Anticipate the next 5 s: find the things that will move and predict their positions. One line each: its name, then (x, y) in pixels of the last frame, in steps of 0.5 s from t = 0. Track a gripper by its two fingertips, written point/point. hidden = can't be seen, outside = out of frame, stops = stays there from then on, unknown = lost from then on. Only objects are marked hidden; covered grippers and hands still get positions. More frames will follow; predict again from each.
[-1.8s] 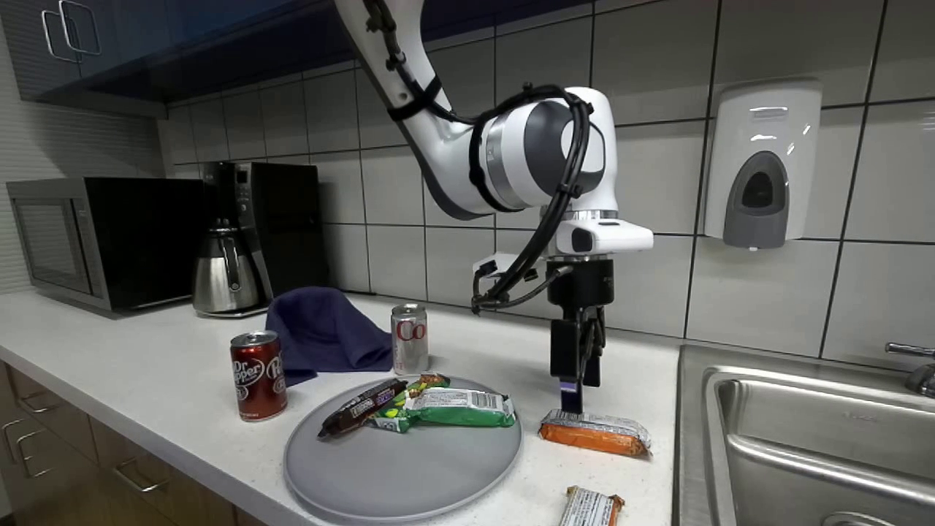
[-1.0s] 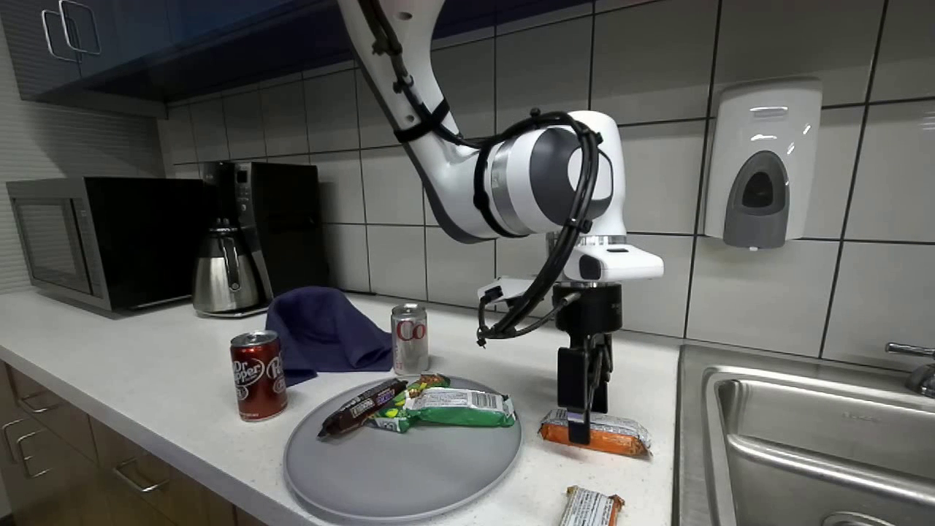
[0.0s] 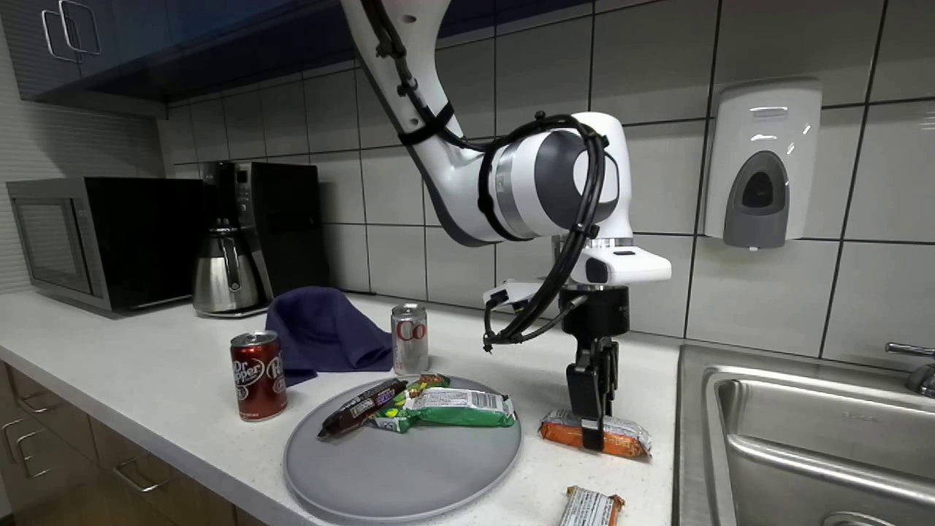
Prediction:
orange snack bar: (595, 434) (595, 426) (582, 400) (543, 395) (498, 410) (469, 427) (465, 446) stops
gripper: (594, 451)/(602, 435) (596, 444)/(604, 429) (586, 414)/(591, 399) (546, 411)/(550, 395) (499, 424)/(503, 409) (471, 441)/(475, 425) (469, 437)/(477, 407) (494, 418)/(500, 388) (536, 421)/(519, 388) (581, 434)/(537, 397) (578, 435)/(535, 398)

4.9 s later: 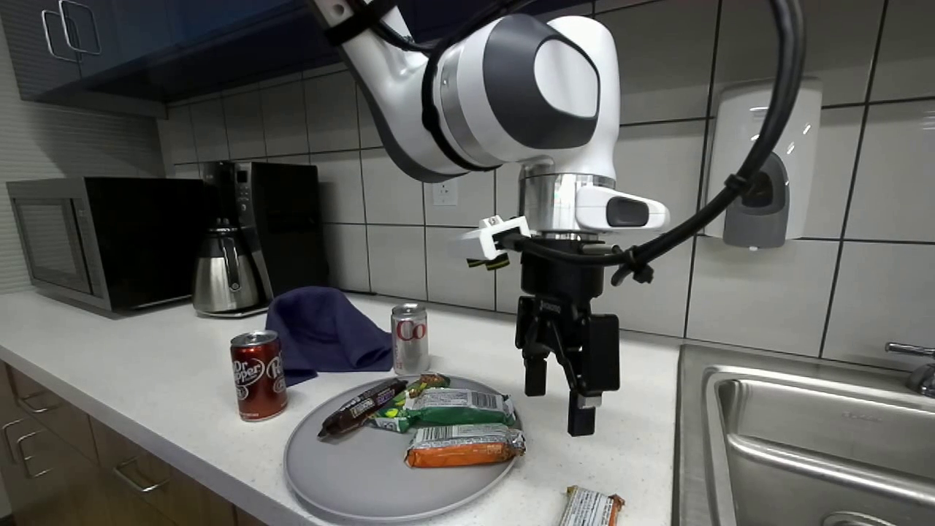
gripper: (578, 435)/(535, 398) (578, 442)/(530, 404) (594, 442)/(531, 403) (616, 452)/(533, 409) (623, 484)/(532, 434) (618, 514)/(528, 460) outside/(531, 482) outside/(532, 497) outside/(533, 507) outside outside/(563, 525)

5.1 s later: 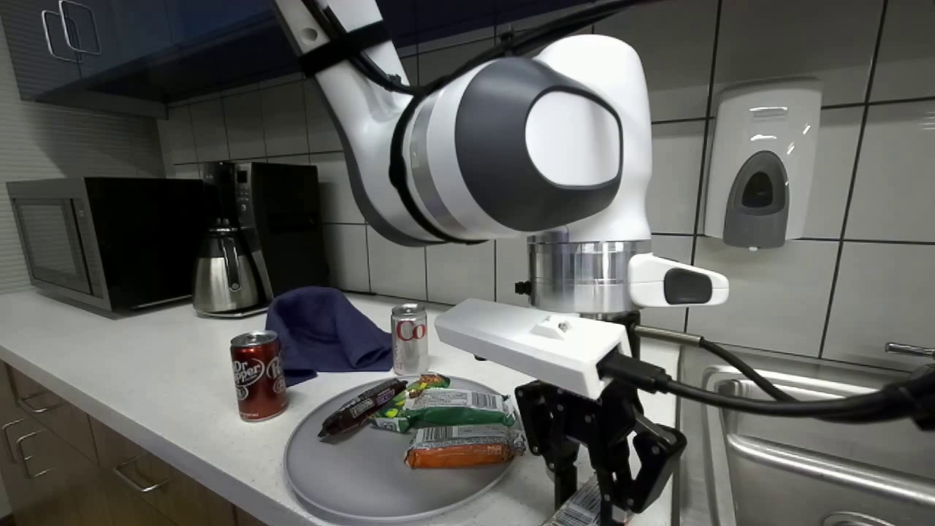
orange snack bar: (583, 513) (573, 477) (538, 443) (488, 420) (441, 406) (394, 409) (362, 417) (352, 432) (355, 449) (357, 455) (358, 456)
gripper: outside/(566, 517) (602, 489)/(563, 466) (558, 451)/(525, 433) (503, 426)/(475, 411) (454, 409)/(428, 395) (402, 406)/(375, 394) (380, 408)/(355, 398) (372, 428)/(347, 416) (371, 448)/(347, 435) (382, 452)/(341, 430) (394, 432)/(343, 403)

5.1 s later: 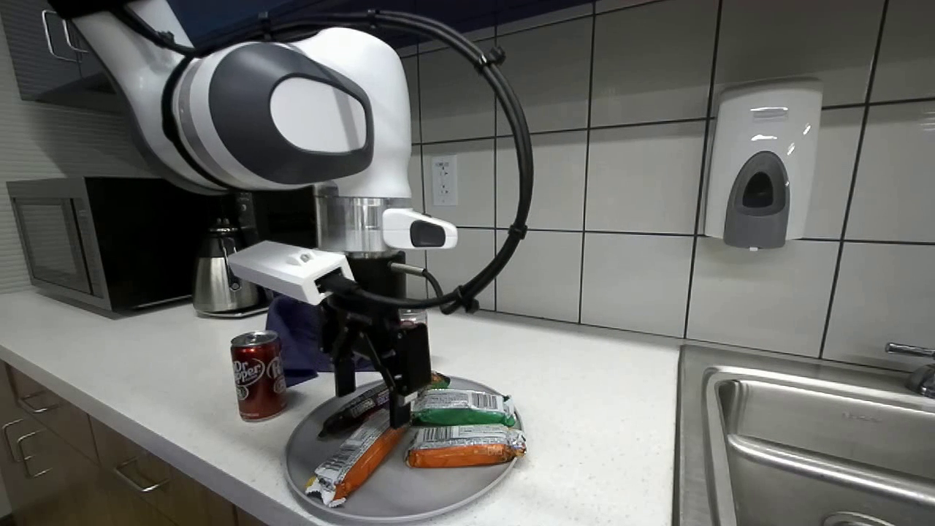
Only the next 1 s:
gripper: (396, 422)/(346, 394) (404, 386)/(353, 359) (408, 356)/(356, 330)

